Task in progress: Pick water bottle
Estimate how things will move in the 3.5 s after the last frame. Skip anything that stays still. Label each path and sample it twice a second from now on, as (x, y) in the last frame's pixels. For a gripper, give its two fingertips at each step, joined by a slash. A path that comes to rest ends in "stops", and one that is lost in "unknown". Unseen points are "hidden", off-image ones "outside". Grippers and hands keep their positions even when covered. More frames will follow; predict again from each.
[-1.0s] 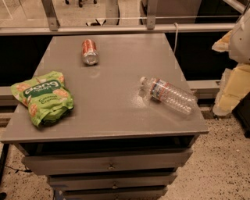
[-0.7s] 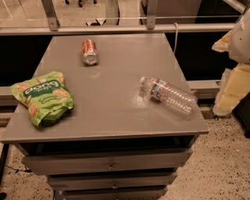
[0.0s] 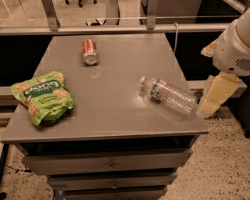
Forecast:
clear plastic water bottle: (169, 95) (169, 95) (169, 95) (169, 95) (168, 95) (166, 91) (168, 77) (171, 64)
robot gripper: (202, 115)/(203, 53) (181, 118)/(187, 64) (169, 118)/(178, 71) (164, 116)/(173, 77) (162, 109)/(169, 81) (161, 102)/(167, 80) (163, 86)/(169, 64) (166, 74)/(172, 51)

